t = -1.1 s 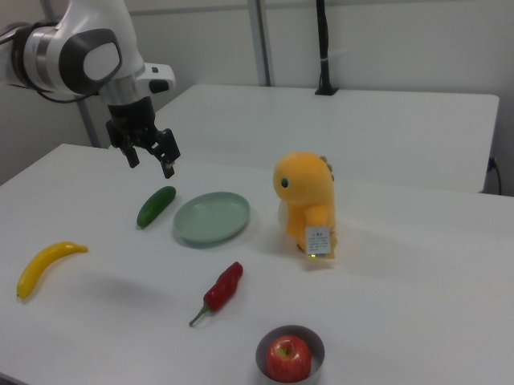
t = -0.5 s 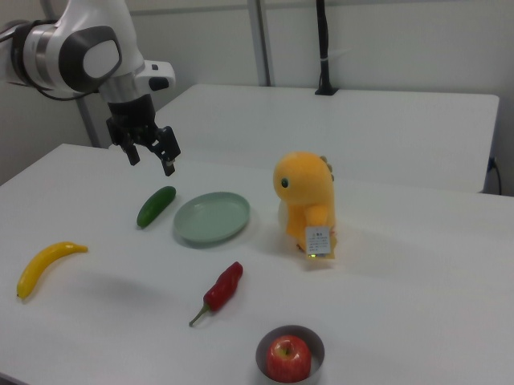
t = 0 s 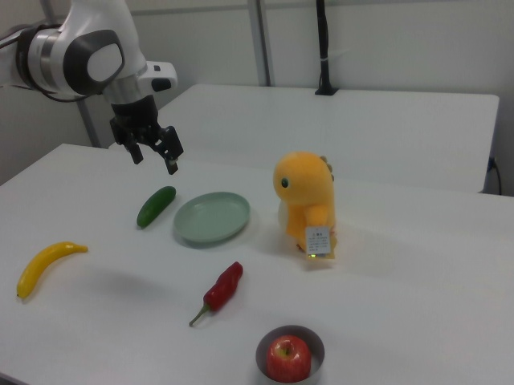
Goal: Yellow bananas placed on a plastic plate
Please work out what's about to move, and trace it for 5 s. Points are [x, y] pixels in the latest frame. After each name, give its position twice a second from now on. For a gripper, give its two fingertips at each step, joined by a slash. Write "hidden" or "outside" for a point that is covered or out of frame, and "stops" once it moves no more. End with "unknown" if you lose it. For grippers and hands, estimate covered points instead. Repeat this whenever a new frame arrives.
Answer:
yellow banana: [44, 262] [44, 262] [44, 262] [44, 262] [44, 262] [44, 262] [49, 259] [79, 238] [124, 207] [155, 196] [184, 190]
gripper: [174, 172]/[142, 163] [140, 171]/[109, 161] [70, 194]/[39, 185] [62, 231]/[32, 226] [57, 249]/[30, 245] [59, 259]/[36, 254] [55, 256]/[47, 255] [77, 240]/[69, 239] [130, 206]/[123, 204] [170, 180]/[163, 176] [195, 184]/[189, 178]

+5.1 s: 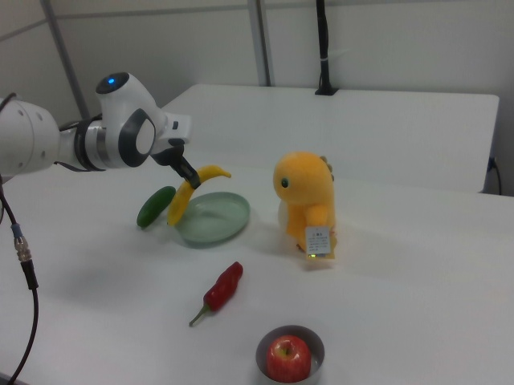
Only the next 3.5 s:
yellow banana: [190, 188] [202, 203] [209, 212] stops
gripper: [198, 186]/[192, 181] [204, 192]/[188, 177] [196, 184]/[179, 168] [153, 178]/[127, 171] [139, 176]/[108, 168] [141, 179]/[111, 169] [144, 181]/[113, 171] [147, 183]/[117, 172]

